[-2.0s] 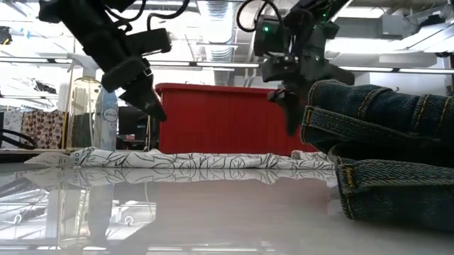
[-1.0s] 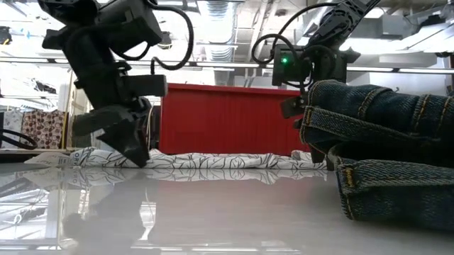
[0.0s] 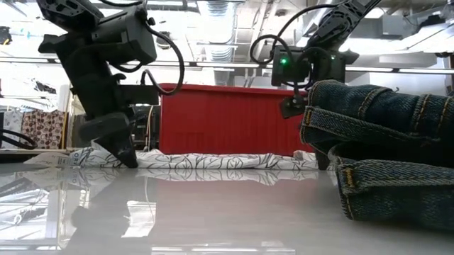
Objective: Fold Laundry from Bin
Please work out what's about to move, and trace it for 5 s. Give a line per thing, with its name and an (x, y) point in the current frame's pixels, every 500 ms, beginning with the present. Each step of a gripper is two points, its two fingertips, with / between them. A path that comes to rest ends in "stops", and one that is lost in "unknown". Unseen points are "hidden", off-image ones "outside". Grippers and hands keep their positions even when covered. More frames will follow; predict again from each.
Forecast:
white leaf-print cloth: (206, 161) (213, 151) (228, 113) (239, 87) (234, 101) (232, 129) (228, 140) (219, 164) stops
robot's left gripper: (125, 170)/(125, 170) (131, 124)/(131, 124) (148, 34)/(148, 34) (154, 15)/(154, 15) (155, 46)/(155, 46) (122, 106)/(122, 106) (85, 136)/(85, 136) (83, 137)/(79, 137) (159, 140)/(162, 140) (138, 165)/(138, 165) (131, 171)/(131, 171)
robot's right gripper: (318, 170)/(318, 170) (305, 128)/(305, 128) (319, 63)/(319, 64) (330, 56)/(330, 56) (317, 72)/(317, 72) (340, 95)/(340, 96) (356, 107)/(356, 107) (393, 130)/(381, 134) (359, 111)/(349, 115) (363, 147)/(363, 147) (369, 158)/(369, 158)

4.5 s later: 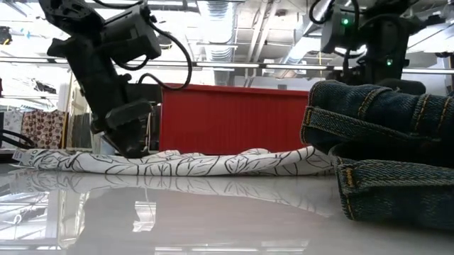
white leaf-print cloth: (219, 164) (221, 164) (223, 164) (223, 164) (223, 164) (225, 164) stops
robot's left gripper: (138, 165)/(138, 165) (131, 171)/(131, 171) (127, 170)/(127, 170) (147, 145)/(147, 145) (198, 130)/(198, 130) (194, 171)/(194, 171) (192, 173)/(192, 173) stops
robot's right gripper: (363, 147)/(363, 147) (369, 158)/(369, 158) (327, 141)/(328, 141) (334, 122)/(334, 123) (375, 150)/(375, 151) (390, 163)/(386, 160) (403, 159)/(403, 159) (415, 122)/(414, 121) (397, 109)/(394, 112) (405, 152)/(394, 151) (413, 162)/(410, 161)

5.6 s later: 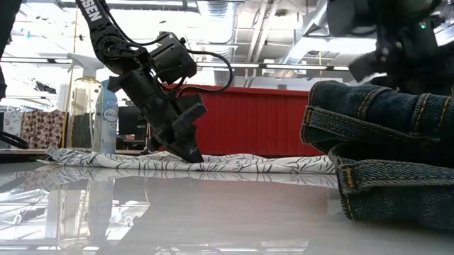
robot's left gripper: (190, 175)/(190, 175) (190, 175)/(190, 175) (190, 174)/(190, 174) (189, 175)/(189, 175) (186, 177)/(186, 177) (180, 180)/(180, 180) (177, 182)/(177, 182) (177, 182)/(177, 182) (180, 175)/(180, 175) (203, 124)/(203, 124) (187, 155)/(187, 155)
robot's right gripper: (432, 129)/(426, 129) (422, 157)/(400, 155) (419, 162)/(419, 162) outside outside (423, 141)/(420, 141) (391, 160)/(398, 155) (386, 153)/(395, 146) (356, 129)/(368, 128) (381, 140)/(393, 139) (305, 137)/(312, 139)

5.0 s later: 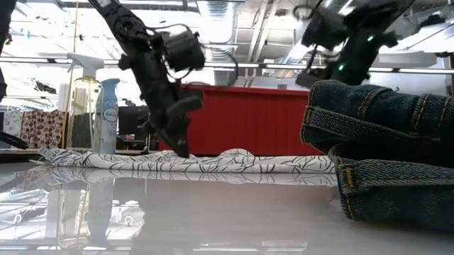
robot's left gripper: (187, 155)/(187, 155) (179, 165)/(179, 165) (190, 152)/(190, 152) (212, 130)/(212, 129) (177, 148)/(177, 148) (138, 150)/(138, 150) (105, 174)/(105, 174) (133, 157)/(133, 157) (173, 103)/(174, 103) (179, 92)/(183, 84) (217, 109)/(225, 101)
robot's right gripper: (305, 137)/(312, 139) (313, 167)/(313, 167) (300, 136)/(301, 137) (302, 121)/(302, 121) (324, 142)/(325, 142) (340, 157)/(341, 157) (363, 169)/(364, 169) (346, 151)/(347, 150) (322, 121)/(321, 123) (373, 144)/(354, 140) (383, 175)/(364, 163)

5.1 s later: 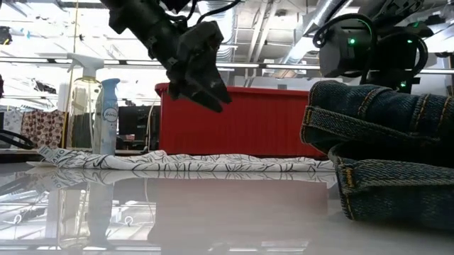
white leaf-print cloth: (224, 163) (224, 163) (224, 163) (223, 163) (219, 161) (214, 159) (212, 157) (210, 155) (206, 156) (204, 158) (203, 158)
robot's left gripper: (220, 107)/(228, 99) (261, 99)/(272, 87) (287, 138)/(287, 138) (286, 158)/(286, 158) (286, 148)/(287, 148) (247, 126)/(247, 126) (219, 163)/(219, 163) (219, 162)/(219, 162) (220, 162)/(220, 162) (224, 159)/(224, 159) (226, 158)/(226, 158)
robot's right gripper: (383, 177)/(366, 166) (371, 172)/(370, 172) (370, 172)/(370, 172) (356, 156)/(356, 156) (312, 130)/(312, 130) (293, 121)/(293, 121) (269, 98)/(269, 98) (260, 96)/(260, 96) (246, 112)/(246, 112) (228, 112)/(228, 112) (271, 134)/(268, 135)

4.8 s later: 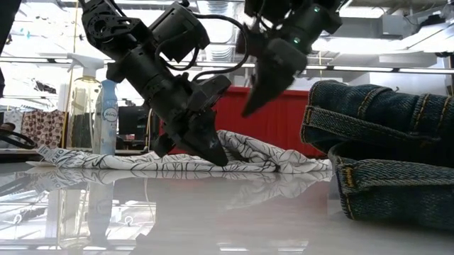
white leaf-print cloth: (203, 158) (202, 158) (201, 159) (200, 157) (199, 154) (198, 152) (198, 153) (197, 154) (197, 154) (193, 155) (190, 156)
robot's left gripper: (225, 159)/(225, 159) (226, 157)/(226, 157) (226, 157)/(226, 157) (226, 157)/(226, 157) (225, 159)/(225, 159) (227, 149)/(227, 149) (226, 139)/(226, 139) (219, 144)/(219, 144) stops
robot's right gripper: (241, 115)/(240, 116) (272, 139)/(270, 140) (282, 173)/(279, 170) (284, 154)/(284, 154) (238, 116)/(238, 116) (218, 98)/(218, 98) (214, 116)/(215, 118) (276, 133)/(270, 133) (284, 158)/(277, 154) (276, 153)/(276, 152) (224, 120)/(223, 120)

